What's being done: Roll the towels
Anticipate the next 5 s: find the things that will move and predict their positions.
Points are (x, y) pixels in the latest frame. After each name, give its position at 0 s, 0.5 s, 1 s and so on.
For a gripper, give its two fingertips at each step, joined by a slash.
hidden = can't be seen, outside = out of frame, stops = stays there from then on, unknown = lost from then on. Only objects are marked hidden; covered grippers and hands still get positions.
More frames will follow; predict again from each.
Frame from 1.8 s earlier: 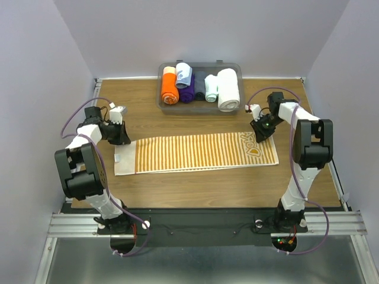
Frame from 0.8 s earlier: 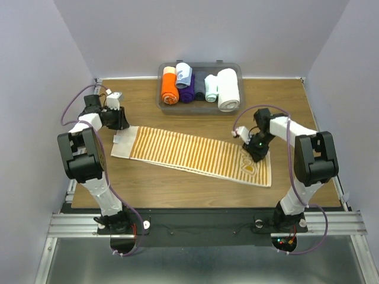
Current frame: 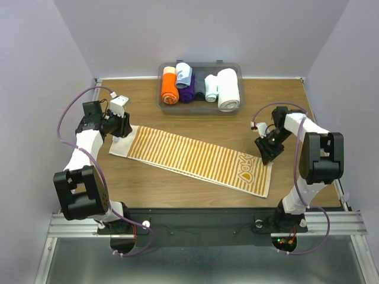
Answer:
yellow striped towel: (193, 160) (196, 156) (195, 149) (195, 148) (195, 148) (195, 148) (196, 148) (200, 148) (206, 146) (198, 146) (194, 146)
robot's right gripper: (264, 165)/(269, 161) (270, 155)/(275, 151) (274, 138)/(284, 135) (265, 153)/(273, 153) (270, 150)/(278, 150) (271, 151)/(277, 151) (270, 153)/(271, 153) (283, 149)/(283, 149) (274, 141)/(274, 141) (250, 139)/(250, 139) (229, 139)/(229, 139)

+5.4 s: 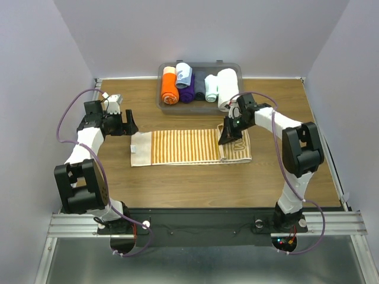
yellow striped towel: (191, 146) (191, 146) (191, 146) (191, 146) (191, 146) (190, 148) (191, 151) (194, 154) (200, 157) (212, 162) (214, 163)
robot's left gripper: (122, 129)/(138, 129) (121, 128)/(137, 128) (120, 129)/(137, 131) (141, 132)/(156, 142) (142, 134)/(157, 143) (140, 133)/(155, 143) (146, 137)/(160, 148) (157, 147)/(167, 155) (161, 144)/(171, 151) (191, 131)/(198, 141) (186, 128)/(193, 141)
robot's right gripper: (219, 144)/(219, 144) (216, 147)/(216, 147) (211, 140)/(216, 140) (239, 142)/(241, 141) (239, 145)/(244, 144) (246, 144)/(252, 143) (248, 156)/(248, 156) (252, 141)/(258, 139) (245, 151)/(248, 151) (240, 168)/(243, 168) (238, 162)/(241, 162)

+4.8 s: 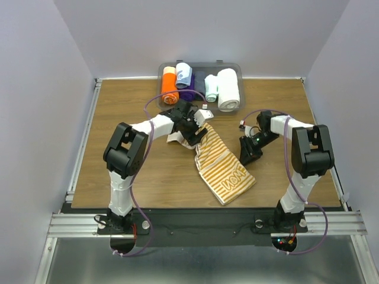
yellow striped towel: (217, 163) (211, 163) (198, 176) (207, 178) (211, 176) (210, 173) (209, 172) (209, 172) (210, 172) (209, 165) (209, 162)
robot's left gripper: (192, 131)/(199, 143) (174, 123)/(184, 135) (179, 130)/(189, 140) (205, 138)/(212, 148) (204, 131)/(209, 146) (199, 166)/(197, 184) (203, 217)/(193, 234) (202, 217)/(200, 222) (202, 217)/(202, 217) (206, 191)/(206, 191) (205, 182)/(205, 182)
robot's right gripper: (239, 165)/(242, 165) (229, 170)/(231, 170) (218, 185)/(221, 185) (245, 143)/(248, 143) (246, 141)/(250, 141) (229, 153)/(231, 152) (215, 182)/(216, 181) (218, 184)/(218, 184) (219, 155)/(226, 152) (230, 148)/(238, 141) (230, 160)/(233, 151)

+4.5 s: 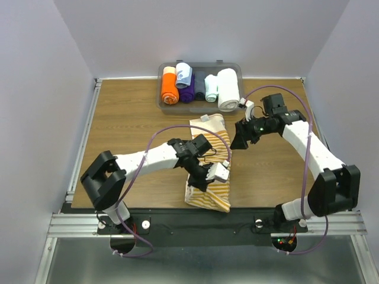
yellow striped towel: (209, 164) (209, 162) (209, 159) (208, 157) (208, 156) (201, 162) (200, 161) (201, 162) (201, 162) (201, 162) (200, 167)
robot's left gripper: (206, 191)/(206, 191) (205, 182)/(205, 182) (205, 180)/(205, 180) (205, 178)/(205, 178) (203, 175)/(203, 176) (181, 137)/(184, 142) (160, 130)/(167, 146) (186, 181)/(180, 201) (193, 185)/(186, 202) (194, 193)/(193, 194) (194, 203)/(194, 203)
robot's right gripper: (230, 148)/(238, 141) (230, 160)/(233, 151) (216, 189)/(217, 170) (214, 200)/(215, 179) (213, 189)/(213, 189) (208, 198)/(208, 197) (204, 194)/(204, 194) (203, 195)/(203, 194) (204, 195)/(204, 195) (205, 194)/(205, 194) (208, 161)/(212, 157)

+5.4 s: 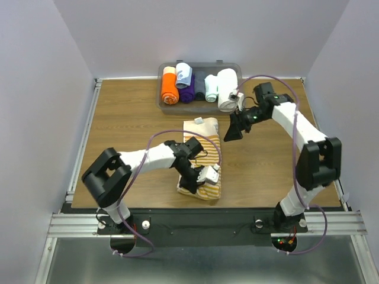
robot's left gripper: (195, 193)/(195, 193) (196, 188)/(196, 188) (197, 185)/(197, 185) (196, 183)/(196, 183) (190, 170)/(190, 171) (160, 127)/(167, 141) (167, 152)/(170, 173) (191, 178)/(185, 198) (195, 181)/(193, 192) (195, 186)/(193, 194) (195, 182)/(194, 188)
robot's right gripper: (223, 140)/(229, 133) (226, 163)/(229, 147) (208, 184)/(207, 164) (206, 192)/(206, 177) (204, 184)/(204, 182) (202, 189)/(202, 187) (203, 189)/(203, 188) (204, 191)/(204, 190) (204, 191)/(205, 190) (205, 174)/(207, 169) (223, 136)/(229, 125)

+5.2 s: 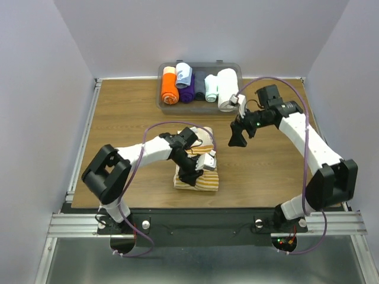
yellow striped towel: (196, 160) (196, 159) (195, 158) (195, 160) (194, 164) (191, 166) (191, 169) (191, 170) (193, 169) (197, 173) (197, 173)
robot's left gripper: (196, 180)/(194, 186) (194, 175)/(194, 178) (193, 175)/(193, 176) (192, 173)/(193, 175) (168, 131)/(171, 138) (166, 152)/(169, 172) (182, 168)/(181, 189) (187, 177)/(185, 189) (191, 181)/(190, 187) (194, 184)/(193, 191) (195, 184)/(194, 191)
robot's right gripper: (228, 144)/(235, 130) (226, 163)/(230, 145) (202, 184)/(202, 163) (202, 177)/(202, 175) (201, 183)/(201, 180) (197, 183)/(197, 181) (196, 186)/(197, 185) (196, 186)/(197, 185) (194, 164)/(198, 162) (201, 151)/(203, 150) (205, 163)/(207, 162)

